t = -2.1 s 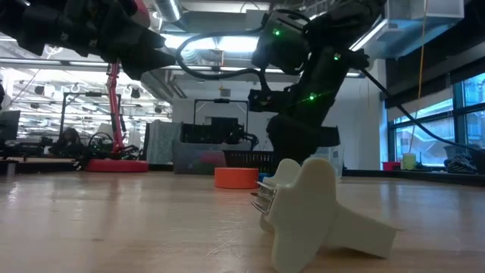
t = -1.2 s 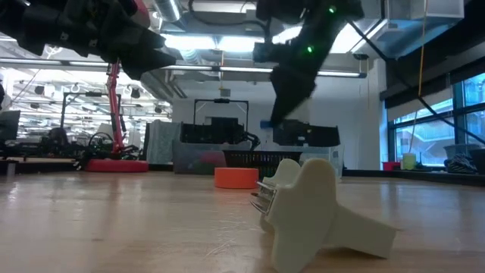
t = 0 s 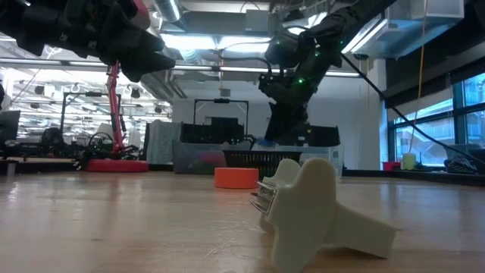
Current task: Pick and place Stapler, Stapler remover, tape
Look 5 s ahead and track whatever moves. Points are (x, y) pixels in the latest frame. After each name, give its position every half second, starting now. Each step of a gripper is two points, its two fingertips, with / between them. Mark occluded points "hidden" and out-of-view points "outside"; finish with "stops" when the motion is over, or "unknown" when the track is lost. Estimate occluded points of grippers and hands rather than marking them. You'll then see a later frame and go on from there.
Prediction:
beige staple remover: (317, 215) (317, 215) (317, 215) (317, 215) (317, 215) (317, 215) (317, 215) (308, 205) (294, 188) (283, 166) (290, 129)
robot's left gripper: (174, 64)/(166, 48) (174, 65)/(166, 49) (173, 69)/(165, 53) (175, 67)/(170, 53) (174, 69)/(169, 53) (170, 68)/(160, 47) (170, 68)/(159, 48) (169, 70)/(159, 49) (169, 71)/(159, 51) (168, 72)/(158, 52) (167, 74)/(157, 55)
robot's right gripper: (267, 140)/(271, 141) (260, 128)/(263, 136) (347, 100)/(326, 123) (312, 88)/(298, 117) (295, 122)/(282, 158) (281, 91)/(277, 125) (275, 115)/(275, 140) (289, 154)/(288, 173) (295, 172)/(295, 177) (289, 143)/(289, 143) (300, 120)/(300, 120)

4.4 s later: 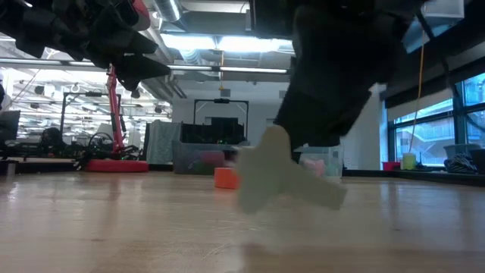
beige staple remover: (282, 174) (289, 136) (296, 99) (289, 125) hidden hidden hidden hidden hidden hidden hidden
robot's left gripper: (169, 71)/(159, 51) (168, 73)/(157, 54) (167, 72)/(156, 52) (170, 65)/(158, 45) (169, 65)/(158, 45) (169, 65)/(157, 45) (172, 75)/(165, 60) (199, 126)/(193, 123) (232, 142)/(232, 141) (229, 160)/(229, 156) (233, 178)/(235, 169)
robot's right gripper: (272, 148)/(272, 148) (297, 122)/(297, 122) (297, 91)/(297, 91) (294, 130)/(294, 130) (284, 155)/(284, 155) (283, 144)/(286, 144) (266, 47)/(267, 52) (341, 21)/(336, 28) (346, 30)/(340, 37) stops

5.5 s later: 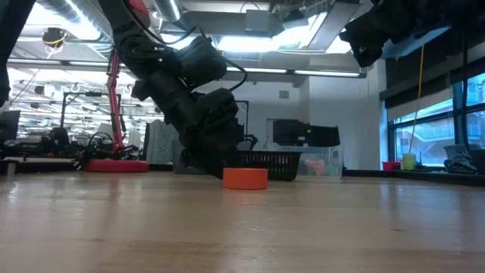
orange tape roll: (246, 178) (244, 177) (247, 129) (248, 84) (228, 94) (221, 141) (227, 146) (231, 149) stops
robot's left gripper: (231, 180)/(240, 167) (233, 187)/(241, 180) (242, 174)/(243, 173) (253, 81)/(253, 79) (230, 91)/(231, 91) (221, 137)/(222, 137) (233, 147)/(234, 147) (232, 148)/(236, 148) (233, 102)/(239, 99) (240, 42)/(242, 28) outside

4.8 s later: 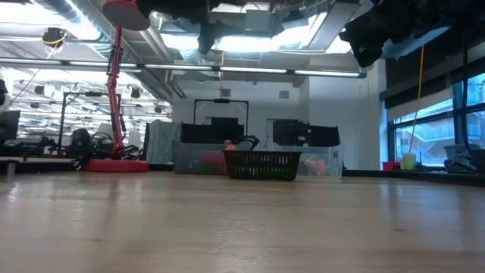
robot's left gripper: (243, 30)/(245, 7) outside (138, 4)/outside (120, 17)/(98, 4) (129, 57)/(112, 48) (123, 56)/(103, 48) (115, 50)/(89, 40) stops
robot's right gripper: (345, 30)/(340, 37) (345, 30)/(340, 37) (346, 30)/(340, 37) (345, 30)/(340, 37) (345, 30)/(340, 37) (346, 30)/(340, 37) (346, 30)/(340, 37) (346, 30)/(340, 37) (337, 5)/(332, 12) (373, 1)/(366, 9) (392, 24)/(384, 32)

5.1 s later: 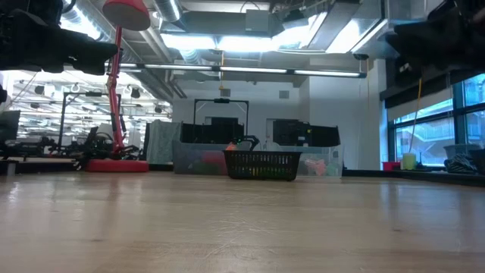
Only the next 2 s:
robot's right gripper: (394, 29)/(386, 37) (410, 17)/(399, 27) outside (386, 34)/(381, 39) (383, 37)/(379, 42)

